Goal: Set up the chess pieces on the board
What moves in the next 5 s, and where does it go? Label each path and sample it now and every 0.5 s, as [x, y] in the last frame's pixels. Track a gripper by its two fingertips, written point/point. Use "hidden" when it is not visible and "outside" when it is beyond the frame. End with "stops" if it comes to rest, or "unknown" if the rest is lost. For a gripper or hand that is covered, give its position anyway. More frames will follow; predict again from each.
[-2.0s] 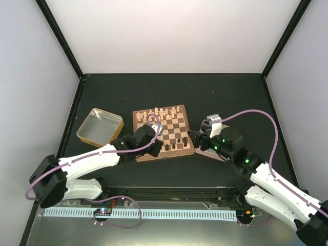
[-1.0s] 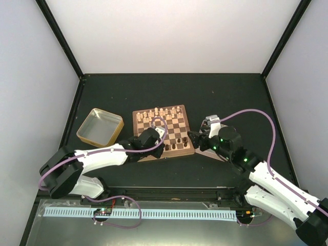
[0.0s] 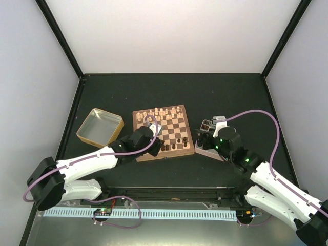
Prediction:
robot's left gripper: [158, 139]/[164, 142] [160, 145]/[165, 148] [162, 143]/[165, 145] [161, 143]/[163, 144] [159, 143]/[164, 146] [156, 136]/[165, 140] [153, 131]/[163, 136] stops
robot's right gripper: [195, 131]/[209, 129] [195, 131]/[209, 131] [195, 131]/[209, 131] [195, 132]/[209, 131] [195, 132]/[209, 131] [214, 130]/[226, 134] [217, 136]/[226, 139] [218, 139]/[225, 141] [213, 136]/[220, 139] [215, 138]/[222, 140] [215, 135]/[220, 136]

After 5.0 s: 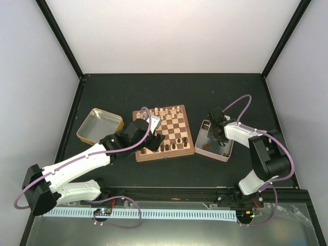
dark chess pawn: hidden hidden hidden [209, 129] [208, 129] [207, 128] [207, 128] [197, 125] hidden hidden hidden
robot's left gripper: [155, 132]/[164, 137] [155, 132]/[164, 137] [156, 132]/[165, 137] [163, 129]/[174, 133] [192, 125]/[200, 126] [203, 127]/[207, 127] [207, 128]/[208, 128] [194, 124]/[196, 124] [151, 136]/[153, 136] [147, 142]/[149, 143] [152, 143]/[154, 144]
robot's right gripper: [215, 135]/[220, 136] [216, 133]/[217, 133] [216, 132]/[217, 132] [208, 130]/[209, 130] [206, 130]/[208, 130] [206, 130]/[207, 130] [206, 131]/[207, 131] [204, 133]/[212, 134] stops

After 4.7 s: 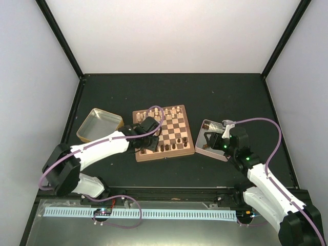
robot's left gripper: [151, 142]/[153, 142] [153, 142]/[155, 143] [153, 144]/[155, 144] [152, 143]/[156, 144] [152, 140]/[157, 142] [151, 130]/[158, 132] [151, 128]/[158, 130] [151, 129]/[159, 131] stops
robot's right gripper: [205, 134]/[213, 135] [205, 134]/[213, 135] [205, 134]/[213, 135] [205, 134]/[213, 135] [209, 132]/[218, 134] [217, 130]/[225, 133] [222, 132]/[228, 134] [222, 130]/[226, 131] [219, 133]/[224, 134] [219, 130]/[224, 131] [223, 133]/[224, 134]

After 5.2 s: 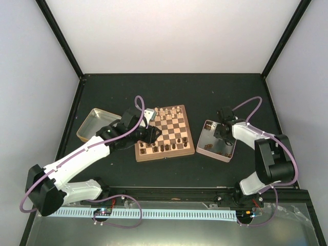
dark chess pawn: hidden hidden hidden hidden hidden hidden [195, 125] [180, 134] [175, 137] [174, 136] hidden
robot's left gripper: [154, 130]/[161, 133] [154, 130]/[161, 132] [154, 130]/[162, 133] [155, 131]/[162, 133] [155, 131]/[162, 133] [155, 131]/[162, 133] [158, 128]/[168, 131] [170, 134]/[175, 137] [174, 138]/[175, 138] [162, 131]/[164, 131] [156, 137]/[157, 137]
robot's right gripper: [222, 135]/[225, 136] [222, 134]/[228, 136] [224, 135]/[227, 137] [224, 134]/[229, 137] [224, 133]/[227, 135] [225, 134]/[227, 135] [199, 127]/[201, 127] [178, 139]/[178, 137] [174, 142]/[175, 140] [179, 142]/[185, 134] [186, 134]/[196, 131]

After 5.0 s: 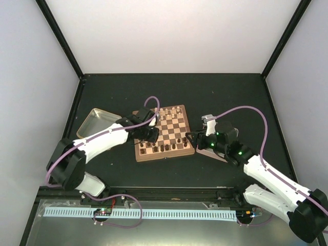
robot's left gripper: [156, 136]/[157, 137] [159, 139]/[161, 139] [159, 141]/[161, 141] [160, 141]/[163, 142] [157, 135]/[164, 137] [151, 123]/[160, 126] [150, 125]/[159, 127] [152, 126]/[160, 128] stops
robot's right gripper: [186, 134]/[196, 131] [186, 135]/[196, 132] [186, 134]/[196, 132] [186, 134]/[196, 132] [202, 129]/[213, 132] [210, 126]/[216, 129] [210, 125]/[213, 127] [211, 125]/[217, 128] [208, 123]/[215, 128] [213, 130]/[220, 134] [213, 130]/[221, 136]

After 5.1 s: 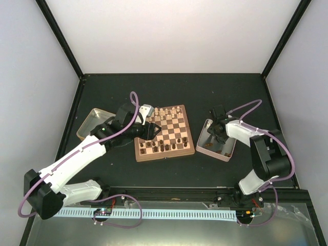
dark chess pawn: hidden hidden hidden hidden hidden [173, 131] [166, 132] [166, 131] [166, 131] hidden hidden
robot's left gripper: [152, 127]/[161, 129] [153, 127]/[161, 130] [152, 127]/[160, 130] [152, 127]/[161, 130] [156, 128]/[165, 131] [165, 127]/[170, 129] [166, 130]/[168, 131] [166, 131]/[168, 131] [166, 131]/[167, 131] [149, 140]/[151, 140] [147, 145]/[149, 145]
robot's right gripper: [213, 131]/[221, 136] [215, 133]/[223, 139] [215, 138]/[220, 141] [215, 136]/[217, 137] [197, 123]/[199, 123] [171, 136]/[171, 135] [164, 137]/[165, 135] [165, 135]/[166, 133] [164, 136]/[168, 130] [174, 138]/[185, 132] [178, 133]/[189, 130]

